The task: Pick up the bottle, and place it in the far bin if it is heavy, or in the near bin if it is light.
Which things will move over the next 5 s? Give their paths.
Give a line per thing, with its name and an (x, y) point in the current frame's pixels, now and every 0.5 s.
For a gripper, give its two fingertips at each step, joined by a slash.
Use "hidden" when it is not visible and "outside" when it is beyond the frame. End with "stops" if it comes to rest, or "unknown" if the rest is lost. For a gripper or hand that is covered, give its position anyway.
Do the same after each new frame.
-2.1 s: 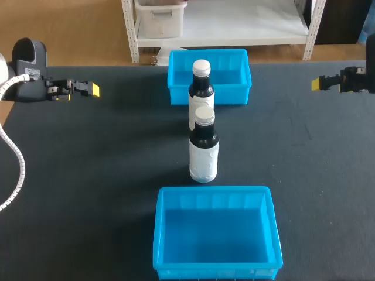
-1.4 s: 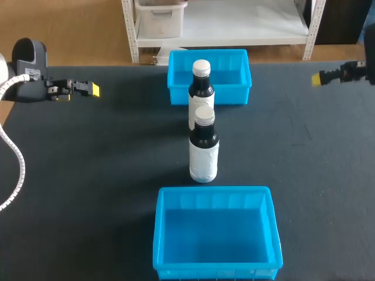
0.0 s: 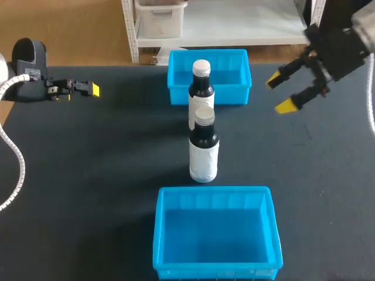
dark bottle with white label: (204, 145) (204, 145) (204, 145) (204, 145) (204, 145) (204, 145) (206, 145) (216, 135) (241, 116) (256, 108) (272, 101)
robot's right gripper: (278, 109)/(270, 86) (232, 133)/(230, 107) (216, 142)/(214, 115) (202, 142)/(202, 115) (199, 141)/(198, 119) (198, 139)/(197, 122) (199, 137)/(198, 124) (208, 126)/(208, 113) (237, 104)/(238, 92) (259, 90)/(259, 79) (272, 81)/(275, 71)

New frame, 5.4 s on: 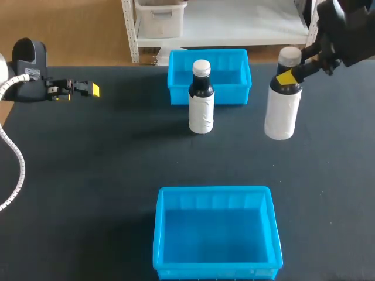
dark bottle with white label: (284, 95) (248, 116) (213, 138) (186, 173) (189, 188) (193, 196) (192, 200) stops
robot's right gripper: (279, 80)/(281, 69) (260, 92)/(254, 80) (210, 125)/(202, 111) (182, 162)/(172, 148) (185, 180)/(174, 166) (191, 190)/(179, 176) (192, 196)/(174, 175) (225, 178)/(205, 152) (252, 118)/(247, 97) (231, 97)/(229, 76) (211, 90)/(209, 71)

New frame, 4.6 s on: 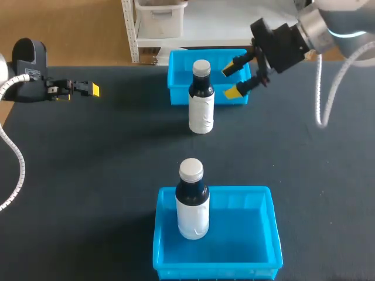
dark bottle with white label: (201, 98) (201, 98) (201, 98) (202, 98) (206, 91) (212, 78) (241, 70) (254, 91) (263, 118) (271, 145) (258, 166)
robot's right gripper: (226, 95)/(224, 75) (208, 90)/(205, 71) (197, 93)/(195, 74) (196, 90)/(196, 77) (197, 85)/(196, 76) (203, 66)/(202, 56) (235, 55)/(234, 45) (275, 63)/(272, 53) (290, 94)/(281, 80) (275, 137)/(260, 120) (255, 173)/(238, 158)

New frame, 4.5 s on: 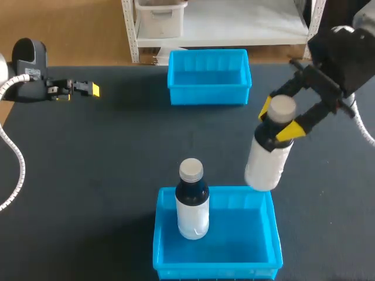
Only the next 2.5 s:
dark bottle with white label: (271, 145) (258, 166) (245, 188) (242, 196) stops
robot's right gripper: (275, 137)/(260, 120) (255, 173)/(238, 158) (247, 186)/(230, 172) (248, 191)/(231, 178) (245, 191)/(228, 179) (274, 181)/(239, 159)

